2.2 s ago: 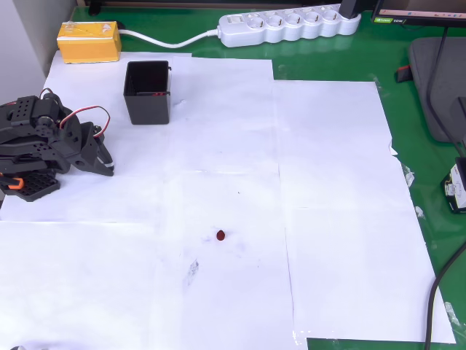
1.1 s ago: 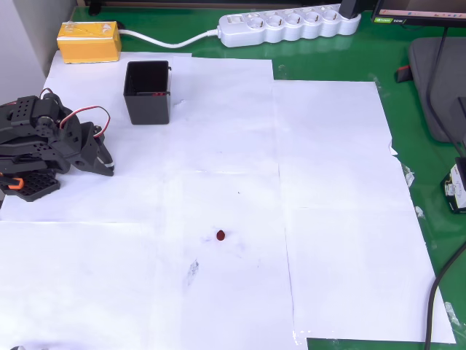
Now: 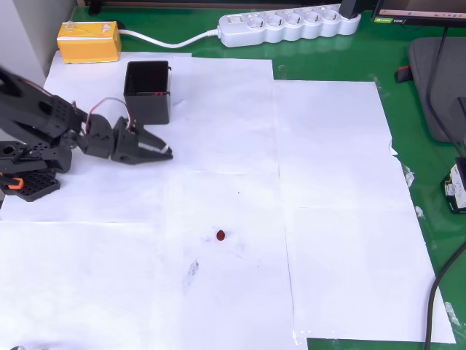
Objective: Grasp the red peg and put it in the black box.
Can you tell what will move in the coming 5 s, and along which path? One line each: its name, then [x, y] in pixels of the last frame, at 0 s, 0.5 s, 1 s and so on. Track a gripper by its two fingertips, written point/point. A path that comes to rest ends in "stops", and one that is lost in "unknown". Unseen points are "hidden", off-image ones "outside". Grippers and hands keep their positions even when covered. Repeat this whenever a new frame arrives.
black robot gripper: [172, 157]/[171, 152] [171, 173]/[170, 168] [189, 174]/[188, 169] [206, 176]/[205, 171] [203, 183]/[203, 174] [205, 186]/[206, 159] [205, 194]/[206, 161] [202, 228]/[212, 193] [202, 244]/[215, 208] [210, 247]/[223, 210] [218, 246]/[230, 209]

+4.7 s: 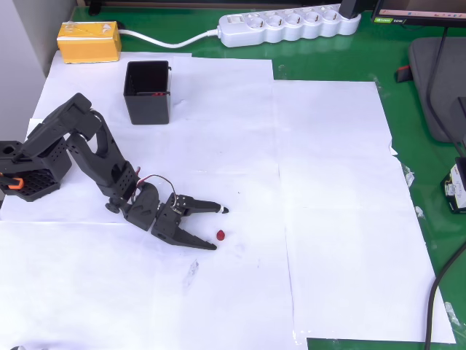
red peg: [221, 236] [221, 236] [221, 236] [221, 236] [221, 234] [221, 233] [221, 233] [243, 218] [245, 187] [206, 125] [172, 76]
black robot gripper: [216, 248]/[228, 211] [220, 245]/[231, 208] [221, 244]/[232, 208] [222, 243]/[232, 215] [224, 241]/[231, 222] [224, 240]/[229, 227] [224, 241]/[226, 230] [245, 226]/[248, 215] [245, 194]/[248, 185] [203, 132]/[208, 123] [169, 84]/[174, 74]

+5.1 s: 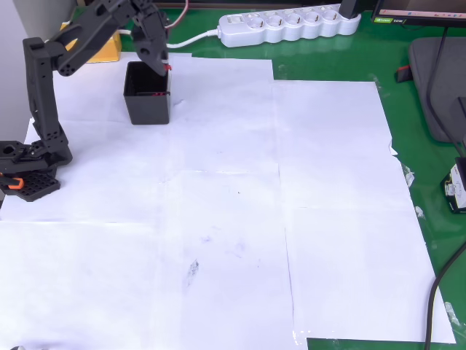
red peg: [167, 67] [142, 79] hidden hidden hidden hidden hidden hidden hidden hidden hidden
black robot gripper: [164, 75]/[168, 66] [136, 86]/[143, 78] [137, 85]/[151, 59] [138, 82]/[156, 44] [151, 93]/[155, 86] [138, 152]/[141, 145] [112, 175]/[113, 169] stops

